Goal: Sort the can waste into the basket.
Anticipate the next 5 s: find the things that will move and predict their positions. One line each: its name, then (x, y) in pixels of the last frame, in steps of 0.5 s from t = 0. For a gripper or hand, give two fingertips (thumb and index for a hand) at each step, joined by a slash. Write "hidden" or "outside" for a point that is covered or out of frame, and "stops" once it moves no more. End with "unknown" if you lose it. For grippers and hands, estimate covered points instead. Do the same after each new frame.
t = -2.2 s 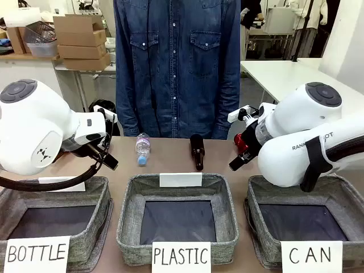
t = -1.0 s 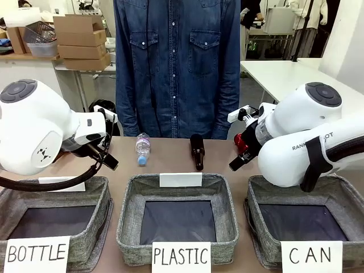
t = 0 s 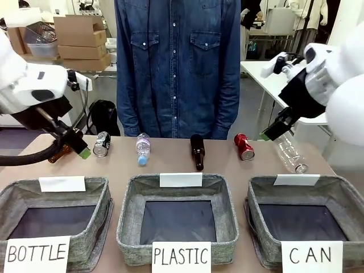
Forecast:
small plastic bottle with blue cap: (143, 148) (143, 148) (143, 148) (145, 142) (150, 132) (155, 113) (163, 57) (165, 105) (158, 216) (154, 223) (154, 223)
hand on the left: outside outside (137, 130)/(132, 138) (143, 125)/(137, 138) (152, 118)/(144, 137) (159, 102)/(153, 124) (154, 53)/(164, 60) (158, 95)/(167, 109) (169, 192)/(172, 205) (168, 166)/(170, 184) (142, 145)/(139, 155)
robot's left gripper: (85, 155)/(66, 140) (41, 145)/(45, 150) (25, 124)/(33, 143) (24, 125)/(32, 146) (32, 128)/(37, 149) (47, 112)/(46, 134) outside (9, 107)/(11, 131) outside outside (60, 114)/(48, 132)
robot's right gripper: (281, 117)/(263, 136) (316, 140)/(307, 135) (350, 124)/(359, 94) (351, 126)/(360, 95) (353, 129)/(361, 99) stops

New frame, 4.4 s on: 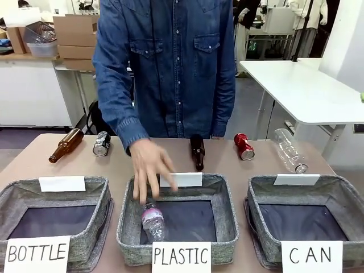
black drink can: (102, 144) (102, 144) (102, 144) (102, 144) (102, 144) (104, 144) (95, 133) (53, 119) (13, 110) (6, 110) hidden
dark brown glass bottle: (197, 151) (197, 151) (197, 151) (197, 151) (197, 151) (197, 151) (190, 123) (183, 66) (180, 41) (181, 45) (128, 95)
hand on the left: (173, 171)/(176, 189) (148, 149)/(146, 161) (132, 136)/(127, 143) outside outside outside outside outside (160, 72)/(164, 89) (178, 52)/(178, 67) (137, 92)/(125, 108)
hand on the right: outside outside outside outside outside (188, 139)/(202, 148) (184, 111)/(196, 127) (186, 62)/(183, 74) (190, 42)/(178, 49) (192, 48)/(180, 63) (201, 94)/(197, 105)
robot's left gripper: outside (43, 111)/(34, 130) (93, 128)/(75, 135) (107, 138)/(87, 139) (106, 149)/(103, 149) (107, 148)/(104, 148) (107, 145)/(99, 145) (70, 117)/(62, 116) outside outside outside

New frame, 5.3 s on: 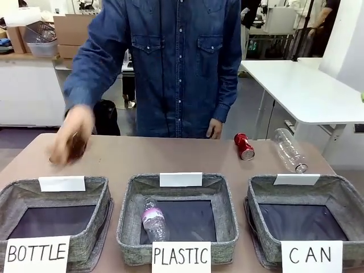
black drink can: hidden hidden hidden hidden hidden (148, 143) (244, 186) (296, 198) (318, 192) (308, 210) (301, 229)
dark brown glass bottle: (74, 142) (48, 219) stops
amber glass bottle: (67, 144) hidden (67, 144) (67, 144) (67, 144) (67, 144) hidden hidden (67, 144) (102, 131) (164, 62)
hand on the left: (84, 145)/(61, 163) (67, 204)/(44, 223) (79, 164)/(49, 175) outside outside outside outside outside (76, 147)/(56, 150) (108, 129)/(96, 136) (161, 54)/(174, 68)
hand on the right: (208, 136)/(213, 140) (213, 138)/(218, 141) (212, 139)/(217, 144) (207, 140)/(211, 145) (202, 139)/(207, 145) (198, 139)/(204, 144) outside outside outside outside outside
robot's left gripper: outside outside outside outside outside (167, 154)/(163, 148) (282, 212)/(276, 198) (283, 209)/(278, 196) (315, 203)/(313, 191) (315, 202)/(310, 182) (315, 205)/(307, 176)
robot's right gripper: (353, 128)/(361, 98) (353, 128)/(361, 98) (354, 128)/(361, 98) (354, 128)/(361, 98) (354, 128)/(361, 98) outside outside outside stops

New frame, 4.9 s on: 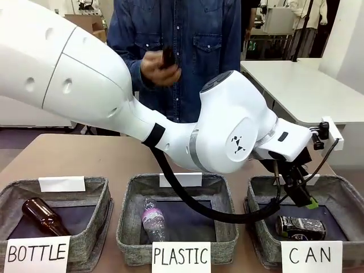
dark brown glass bottle: (46, 218) (46, 218) (46, 218) (46, 218) (43, 219) (37, 221) (34, 222) stops
amber glass bottle: (167, 61) (154, 62) (141, 63) (89, 152) (65, 203) (65, 214) (61, 216) stops
hand on the left: (163, 53)/(177, 67) (151, 56)/(164, 69) (139, 59)/(152, 71) (97, 145)/(96, 160) (81, 188)/(75, 209) (95, 178)/(91, 201) (143, 129)/(138, 133) outside outside outside outside
robot's left gripper: (315, 206)/(307, 177) (297, 202)/(286, 172) (181, 146)/(172, 123) (20, 83)/(14, 77) outside outside outside (52, 108)/(40, 108) (42, 102)/(29, 102) (66, 139)/(53, 141) (53, 117)/(40, 119)

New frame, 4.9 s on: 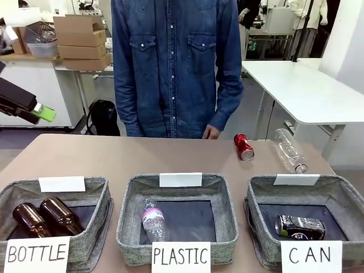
small plastic bottle with blue cap: (154, 222) (154, 222) (154, 222) (154, 222) (154, 222) (154, 222) (154, 222) (154, 222) (148, 218) stops
large clear plastic bottle: (289, 150) (289, 150) (289, 151) (265, 123) (201, 45) (185, 88) (185, 165) (182, 217) stops
hand on the right: (204, 138)/(209, 142) (236, 145)/(252, 145) (269, 152)/(295, 148) (249, 114)/(274, 123) (200, 34)/(192, 55) (186, 74)/(185, 105) (182, 144)/(200, 187) (179, 199)/(192, 216) (183, 137)/(192, 143) (192, 131)/(198, 136) (201, 137)/(205, 143)
robot's right gripper: outside outside (341, 146)/(333, 146) outside outside (303, 122)/(280, 120) (299, 128)/(277, 128) (319, 129)/(296, 126) (302, 135)/(281, 134) (277, 137)/(257, 136) (253, 149)/(234, 149)

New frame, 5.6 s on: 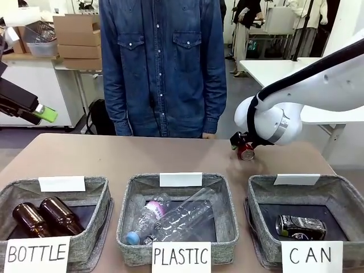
black drink can: (301, 229) (301, 229) (301, 229) (301, 229) (301, 229) (301, 229) (296, 215) (294, 212) stops
crushed red can: (244, 147) (244, 147) (245, 147) (261, 142) (308, 163) (327, 180) (307, 226) (297, 230) stops
robot's right gripper: (247, 149)/(236, 149) (247, 149)/(236, 149) (247, 149)/(238, 148) (258, 143)/(250, 143) (311, 167)/(312, 173) (322, 181)/(329, 189) (319, 177)/(329, 188) (315, 171)/(329, 185) (310, 163)/(321, 172) (301, 125)/(302, 102) (300, 131)/(300, 114)

